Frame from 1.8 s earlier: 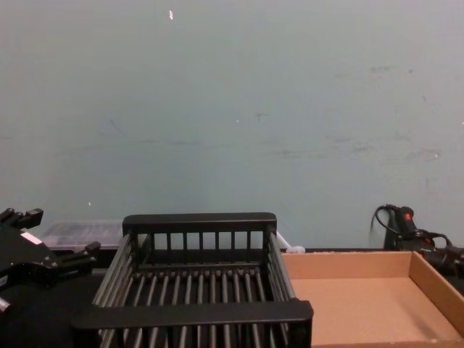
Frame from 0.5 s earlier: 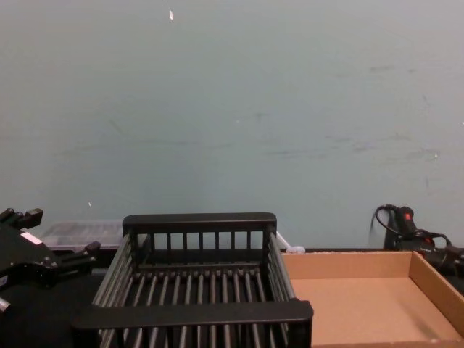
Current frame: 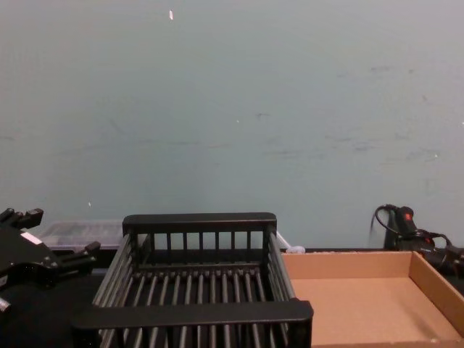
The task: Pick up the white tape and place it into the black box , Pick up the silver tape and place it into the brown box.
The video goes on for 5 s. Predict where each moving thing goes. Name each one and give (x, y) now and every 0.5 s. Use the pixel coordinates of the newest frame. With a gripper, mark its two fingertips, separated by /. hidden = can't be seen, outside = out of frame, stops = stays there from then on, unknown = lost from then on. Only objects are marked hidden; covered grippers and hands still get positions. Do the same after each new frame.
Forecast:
right gripper: (429, 258)/(450, 250) (440, 262)/(456, 245) outside outside outside outside outside outside outside outside outside

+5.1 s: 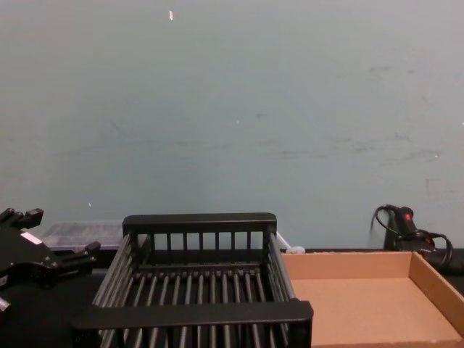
white tape roll: hidden hidden hidden (410, 303) (355, 270) (302, 247) (266, 235) (259, 259) (257, 295) stops
right gripper: outside outside outside (427, 284)/(433, 277) (369, 250)/(377, 243) (315, 226)/(323, 220) (280, 215)/(288, 209) (272, 215)/(285, 206) (265, 220)/(292, 202) (261, 224)/(303, 198) (278, 221)/(325, 194)

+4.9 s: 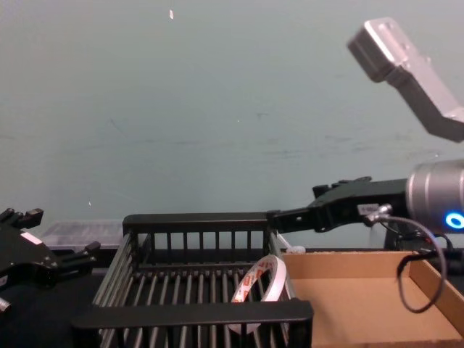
right gripper: (269, 220)/(315, 193) (316, 224)/(363, 199) (363, 306)/(407, 271) (401, 332)/(437, 315) outside outside outside outside outside outside outside

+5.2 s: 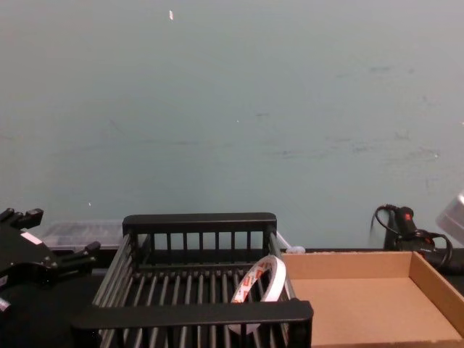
silver tape roll: hidden (381, 347) (386, 303) (386, 306) (386, 318) (386, 324) stops
right gripper: outside (386, 346)/(399, 337) (388, 290)/(400, 283) (387, 277)/(402, 270) (387, 273)/(405, 265) (383, 272)/(410, 261) (375, 275)/(419, 259) (386, 254)/(440, 231) (411, 240)/(449, 213) (420, 254)/(439, 231) (422, 254)/(442, 238)

